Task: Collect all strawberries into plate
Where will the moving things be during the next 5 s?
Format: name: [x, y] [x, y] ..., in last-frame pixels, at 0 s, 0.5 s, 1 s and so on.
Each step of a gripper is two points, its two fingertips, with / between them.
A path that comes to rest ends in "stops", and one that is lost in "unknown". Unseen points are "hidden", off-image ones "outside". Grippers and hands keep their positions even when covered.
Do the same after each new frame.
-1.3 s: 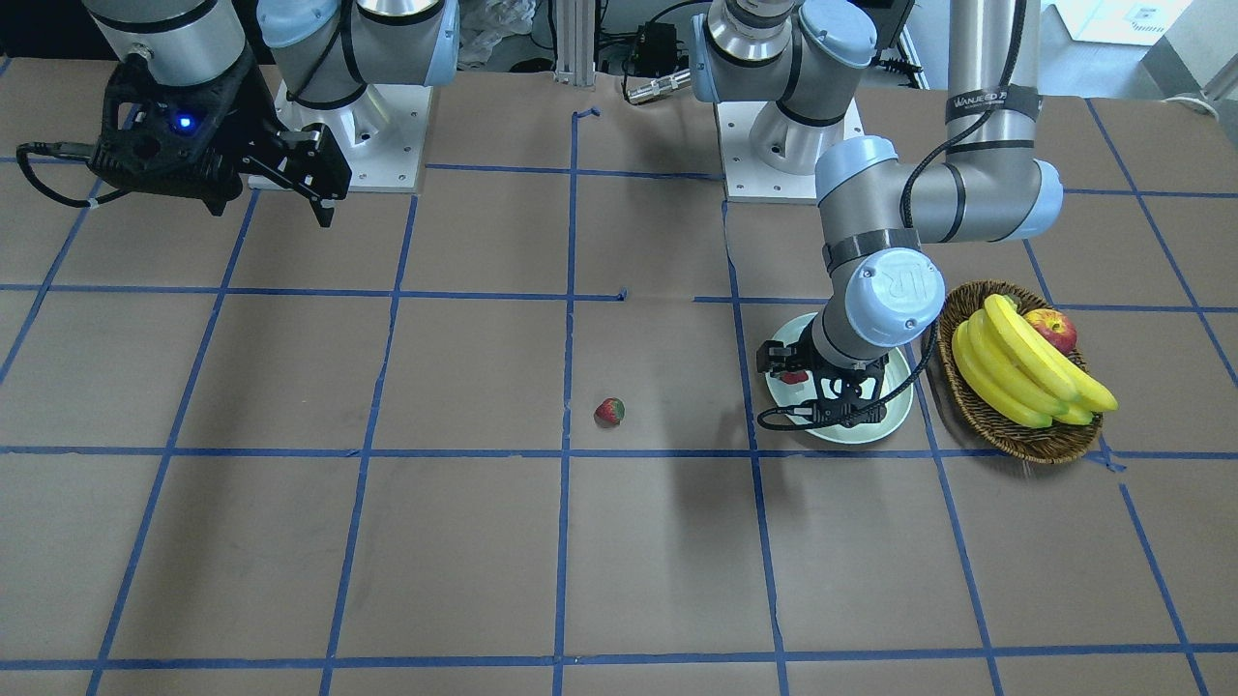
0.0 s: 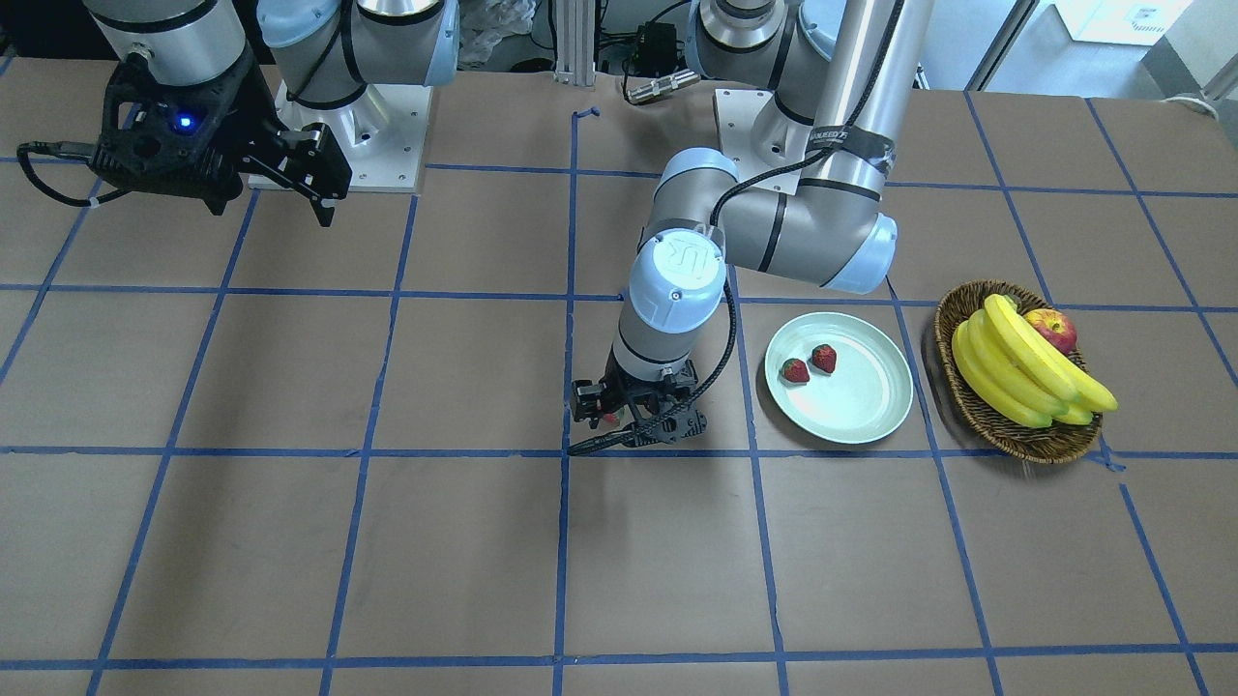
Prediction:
red strawberry: [609, 412] hidden hidden hidden hidden hidden hidden hidden [832, 379] stops
robot's left gripper: [654, 410]/[596, 423] [633, 410]/[584, 420] [625, 413]/[598, 418] [651, 402]/[626, 407] [760, 373]/[734, 375] [842, 359]/[817, 358] [857, 375]/[831, 374] [891, 375]/[821, 375] [899, 345]/[818, 341] [863, 280]/[772, 272] [837, 257]/[740, 246]

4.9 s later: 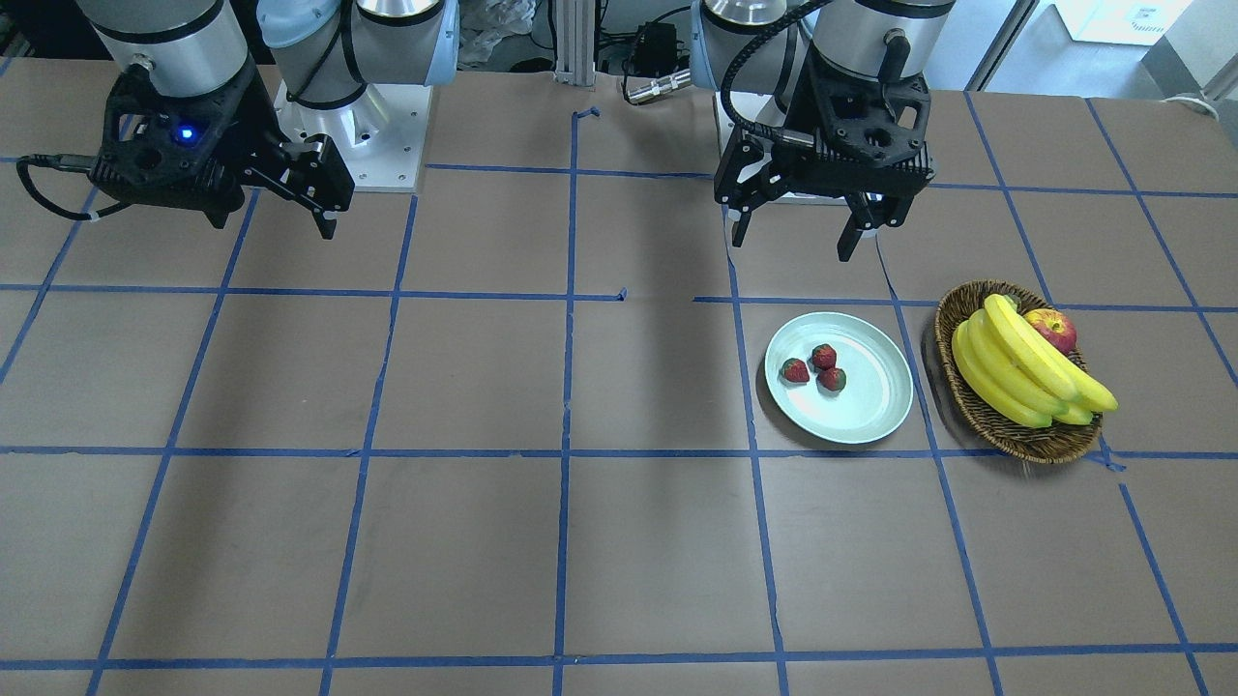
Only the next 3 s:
robot's left gripper: [837, 257]/[740, 245] [849, 262]/[750, 253] [860, 245]/[764, 239] [860, 243]/[764, 237] [857, 243]/[762, 236] [863, 240]/[766, 233] [868, 236]/[770, 230]

